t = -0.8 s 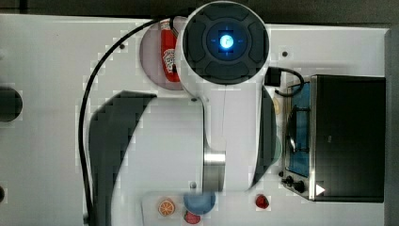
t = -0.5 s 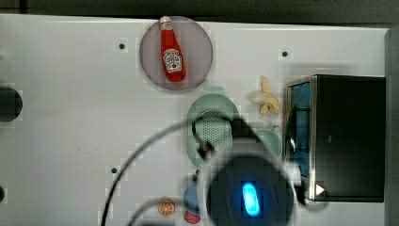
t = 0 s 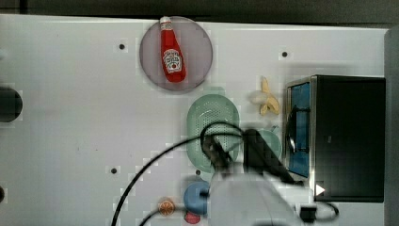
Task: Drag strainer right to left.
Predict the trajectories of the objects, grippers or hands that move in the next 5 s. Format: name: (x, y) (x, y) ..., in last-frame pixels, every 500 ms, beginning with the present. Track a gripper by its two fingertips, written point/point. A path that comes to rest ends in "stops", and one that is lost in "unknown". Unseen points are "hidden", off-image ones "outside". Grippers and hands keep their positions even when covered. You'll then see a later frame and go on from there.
green oval strainer: (213, 133) (213, 133) (212, 133) (210, 132) (204, 132) (191, 132) (174, 132) (156, 132) (138, 130) (124, 126) (100, 126)
gripper: (242, 187)/(216, 150) (222, 162)/(209, 134) (206, 146)/(200, 119) (201, 149)/(197, 125) (189, 150)/(188, 125) (176, 149)/(173, 125) (158, 149)/(155, 124) (141, 146)/(140, 121) (123, 146)/(123, 121) (105, 139)/(105, 114) (89, 142)/(91, 117)

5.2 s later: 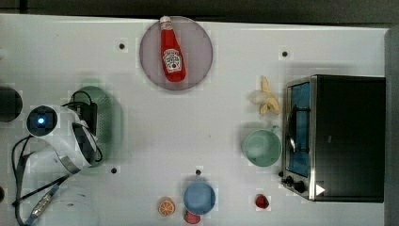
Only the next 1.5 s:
gripper: (87, 141)/(88, 117) (77, 142)/(80, 117) (71, 146)/(73, 121) (77, 146)/(74, 119)

